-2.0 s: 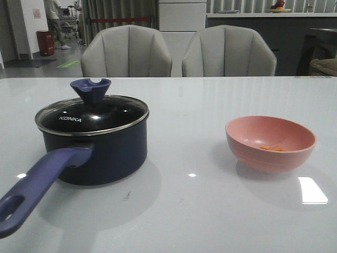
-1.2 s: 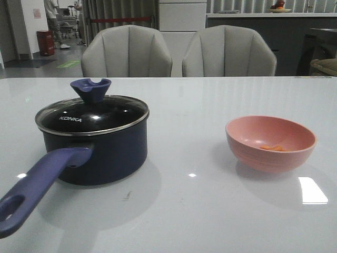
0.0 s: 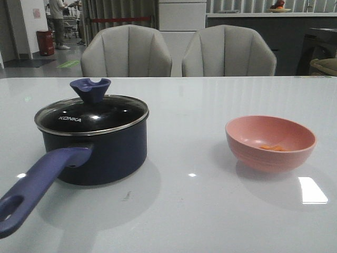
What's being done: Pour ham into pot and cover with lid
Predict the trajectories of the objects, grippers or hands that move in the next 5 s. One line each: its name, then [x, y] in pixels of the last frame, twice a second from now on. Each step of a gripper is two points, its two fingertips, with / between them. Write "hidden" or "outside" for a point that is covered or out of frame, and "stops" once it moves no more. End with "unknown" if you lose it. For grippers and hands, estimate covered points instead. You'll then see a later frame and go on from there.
glass lid with blue knob: [92, 112] [92, 112] [92, 112] [92, 112] [92, 112] [92, 112] [92, 112] [92, 107] [82, 88] [24, 55] hidden
left gripper: outside outside outside [3, 38]/[62, 41] [61, 65]/[118, 73] [61, 84]/[119, 87] [66, 94]/[119, 94] [69, 89]/[116, 89] [58, 70]/[105, 70] [0, 36]/[45, 36] outside

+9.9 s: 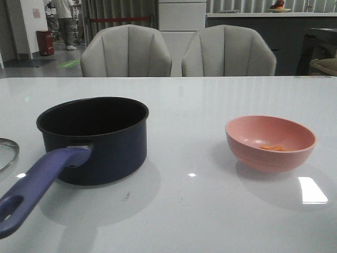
pink bowl: [271, 143] [271, 143] [268, 136] [263, 123] [258, 111] [139, 57] [91, 44] [78, 55] [77, 60] [96, 49] [134, 54]
orange ham slices: [273, 150] [273, 150] hidden hidden hidden [116, 56] [91, 67] [89, 86] hidden hidden hidden
right gripper: outside [317, 117]/[336, 120] [309, 116]/[328, 119] [295, 113]/[312, 116] [282, 111]/[297, 114] [170, 57]/[183, 59] [101, 36]/[113, 41] [93, 73]/[104, 78] [97, 88]/[108, 92] [122, 64]/[133, 68] [163, 57]/[175, 60]

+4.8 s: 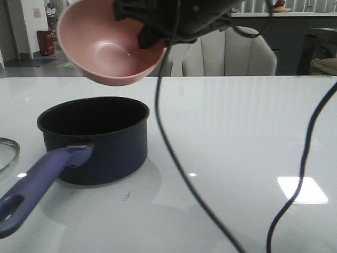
pink bowl: [111, 41] [174, 78] [237, 116] [288, 146] stops
right gripper: [142, 44]/[153, 47] [200, 80]/[214, 81] [258, 115]/[275, 115] [306, 128]/[327, 128] [312, 61]/[336, 63] outside outside outside outside outside outside

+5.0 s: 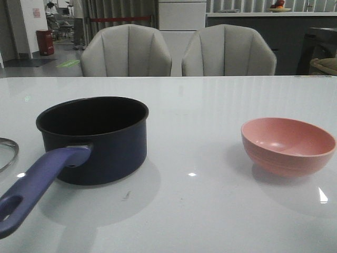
glass lid with blue knob: [0, 154] [0, 154] [0, 154] [0, 154] [0, 154] [0, 154] [0, 148] [0, 136] [0, 74] [63, 81] [78, 94]
left gripper: outside outside outside outside outside outside outside outside outside [38, 51]/[79, 55] [54, 66]/[94, 71]

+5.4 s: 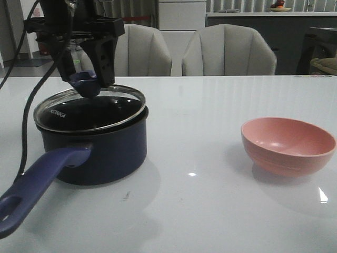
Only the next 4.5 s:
left gripper: [69, 80]/[107, 85] [67, 79]/[106, 85] [70, 80]/[109, 85] [75, 85]/[113, 90] [71, 92]/[115, 99] outside outside outside outside outside

